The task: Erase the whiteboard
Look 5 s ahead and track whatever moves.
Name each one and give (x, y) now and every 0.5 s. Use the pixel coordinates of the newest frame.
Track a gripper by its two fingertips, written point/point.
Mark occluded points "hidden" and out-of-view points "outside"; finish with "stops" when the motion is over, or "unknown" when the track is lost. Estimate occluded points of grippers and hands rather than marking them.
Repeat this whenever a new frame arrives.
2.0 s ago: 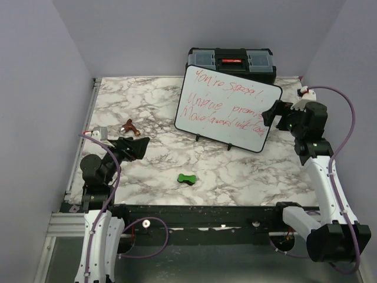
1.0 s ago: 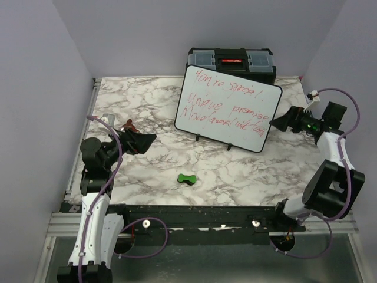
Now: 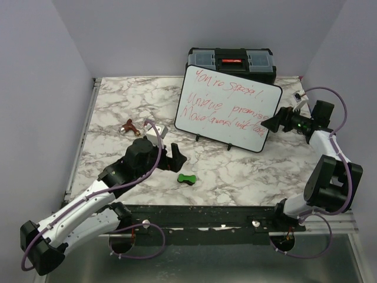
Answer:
green bone-shaped eraser: (187, 179) (187, 179) (187, 179) (187, 179) (190, 177) (193, 175) (195, 173) stops
robot's left gripper: (169, 152)/(185, 158) (171, 159)/(186, 170) (192, 165)/(199, 180) (192, 171)/(196, 184) (187, 175)/(191, 186) (195, 173)/(196, 174) (195, 171)/(200, 175) (194, 171)/(200, 175) (195, 173)/(197, 175) (196, 171)/(200, 174) (197, 171)/(200, 173)

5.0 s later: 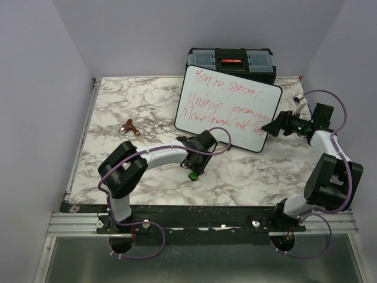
whiteboard with red writing: (227, 108) (227, 108) (227, 108) (227, 108) (227, 108) (227, 108) (226, 108) (227, 92) (221, 114) (215, 129) (214, 131)
green bone-shaped eraser: (196, 173) (194, 173) (188, 141) (184, 116) (188, 110) (190, 113) (184, 121) (177, 123) (170, 133) (166, 133) (166, 114)
robot's left gripper: (197, 171)/(200, 173) (197, 172)/(197, 172) (189, 139)/(189, 139) (184, 114)/(184, 114) (189, 108)/(189, 108) (191, 112)/(191, 112) (185, 119)/(185, 119) (178, 121)/(178, 121) (170, 130)/(170, 130) (167, 133)/(167, 133) (164, 110)/(164, 110)
robot's right gripper: (263, 127)/(274, 124) (263, 127)/(274, 124) (266, 119)/(277, 118) (263, 118)/(269, 117) (262, 110)/(265, 109) (261, 108)/(263, 108) (259, 108)/(259, 108) (261, 89)/(261, 89) (248, 110)/(248, 110) (248, 128)/(248, 127) (247, 131)/(247, 131)

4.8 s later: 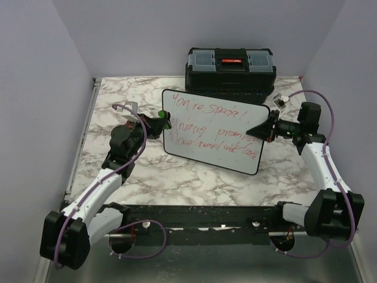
green bone-shaped eraser: (165, 120) (166, 105) (169, 102) (170, 104) (170, 97) (170, 103) (172, 101) (174, 99) (174, 102) (175, 95) (177, 95)
robot's left gripper: (165, 118)/(165, 118) (166, 103)/(166, 103) (172, 99)/(172, 99) (171, 107)/(171, 107) (168, 88)/(168, 88) (173, 101)/(173, 101) (172, 104)/(172, 104) (177, 92)/(177, 92) (175, 106)/(175, 106) (178, 88)/(178, 88) (179, 97)/(179, 97)

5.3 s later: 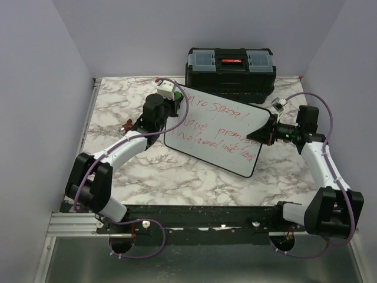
green bone-shaped eraser: (178, 101) (182, 91) (181, 92) (179, 94) (178, 98) (177, 111) (178, 102) (179, 100) (180, 101) (182, 96) (182, 100)
robot's left gripper: (179, 100)/(179, 100) (183, 90)/(183, 90) (183, 92)/(183, 92) (175, 92)/(175, 92) (179, 99)/(179, 99) (178, 110)/(178, 110) (180, 98)/(180, 98) (182, 98)/(182, 98) (182, 103)/(182, 103) (185, 92)/(185, 92) (184, 104)/(184, 104)

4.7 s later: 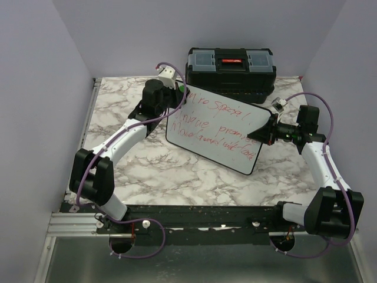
green bone-shaped eraser: (183, 94) (182, 104) (186, 91) (185, 102) (185, 102) (186, 103) (187, 101) (189, 94) (190, 99) (192, 98) (194, 95)
robot's left gripper: (185, 94)/(185, 94) (184, 103)/(184, 103) (188, 91)/(188, 91) (187, 102)/(187, 102) (188, 97)/(188, 97) (189, 93)/(189, 93) (187, 105)/(187, 105) (193, 90)/(193, 90) (192, 101)/(192, 101) (193, 99)/(193, 99) (197, 90)/(197, 90)

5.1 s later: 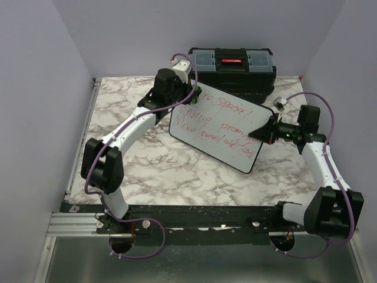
green bone-shaped eraser: (194, 95) (194, 97) (197, 91) (197, 97) (199, 93) (200, 92) (197, 107) (198, 101) (200, 95) (200, 102) (199, 104)
robot's left gripper: (196, 94)/(196, 94) (195, 102)/(195, 102) (198, 89)/(198, 89) (198, 101)/(198, 101) (197, 105)/(197, 105) (202, 86)/(202, 86) (198, 107)/(198, 107) (197, 108)/(197, 108) (203, 85)/(203, 85) (201, 104)/(201, 104) (200, 108)/(200, 108)

